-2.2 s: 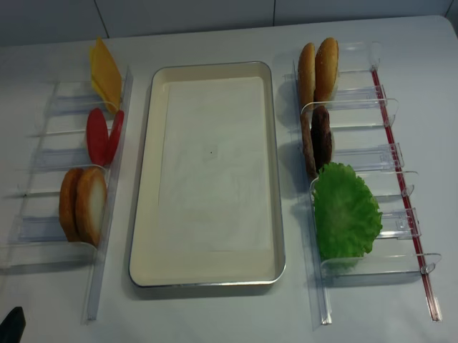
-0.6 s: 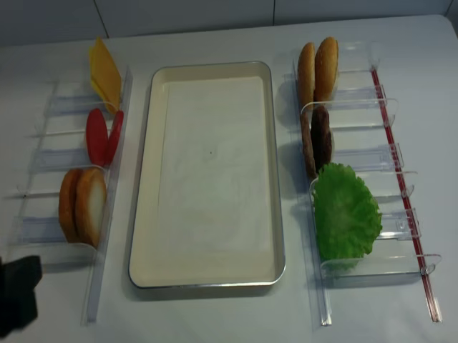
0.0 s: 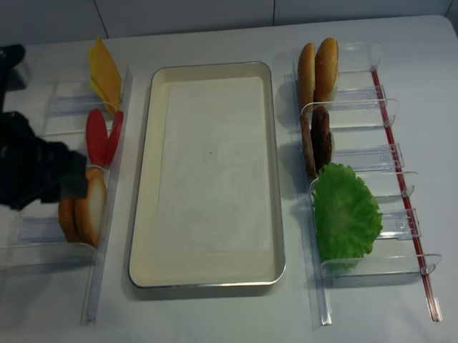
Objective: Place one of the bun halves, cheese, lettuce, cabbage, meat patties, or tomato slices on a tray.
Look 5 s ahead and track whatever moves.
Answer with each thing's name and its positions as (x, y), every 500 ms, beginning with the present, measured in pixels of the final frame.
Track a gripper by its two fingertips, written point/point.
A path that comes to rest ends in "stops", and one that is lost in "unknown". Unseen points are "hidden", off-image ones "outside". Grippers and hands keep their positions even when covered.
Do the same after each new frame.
bun half with pale cut face: (91, 206) (91, 206) (91, 206) (90, 206) (88, 206) (88, 173) (141, 134) (194, 169) (212, 190) (218, 200) (216, 204)
black gripper: (84, 196)/(54, 200) (92, 193)/(60, 195) (96, 199)/(67, 199) (93, 204)/(71, 202) (87, 207)/(71, 204) (83, 175)/(70, 173) (131, 138)/(123, 144) (181, 173)/(175, 180) (201, 192)/(194, 200) (208, 201)/(199, 211) (197, 200)/(180, 212)

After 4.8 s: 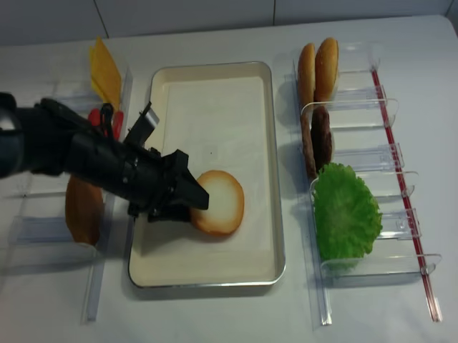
black gripper: (208, 202)/(195, 217) (174, 194)/(150, 203) (133, 177)/(103, 181) (81, 234)/(50, 240) (45, 308)/(15, 313) (38, 318)/(11, 311) (32, 315)/(5, 308) (27, 311)/(3, 306) (19, 307)/(0, 303) stops

